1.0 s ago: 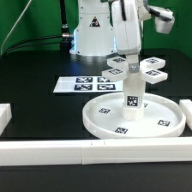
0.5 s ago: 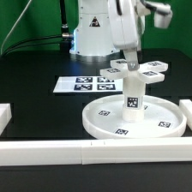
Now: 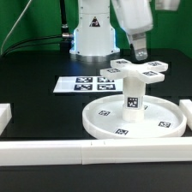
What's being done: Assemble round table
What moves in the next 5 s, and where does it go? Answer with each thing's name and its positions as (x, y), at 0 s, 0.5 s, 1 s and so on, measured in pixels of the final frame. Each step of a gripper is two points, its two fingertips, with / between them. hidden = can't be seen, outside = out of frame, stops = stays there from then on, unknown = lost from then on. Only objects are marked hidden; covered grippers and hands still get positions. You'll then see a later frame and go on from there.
gripper: (136, 53)/(140, 58) (132, 55)/(158, 56) (126, 57)/(162, 54) (129, 57)/(166, 52) (132, 59)/(161, 52) (136, 64)/(151, 55) (137, 66)/(142, 57) (130, 74)/(136, 63) (129, 75)/(136, 65) (130, 77)/(137, 66) (130, 74)/(137, 67)

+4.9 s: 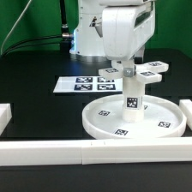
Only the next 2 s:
gripper: (131, 74)/(136, 67) (127, 74)/(141, 68) (124, 72)/(146, 69) (123, 71)/(147, 70) (125, 70)/(146, 72)

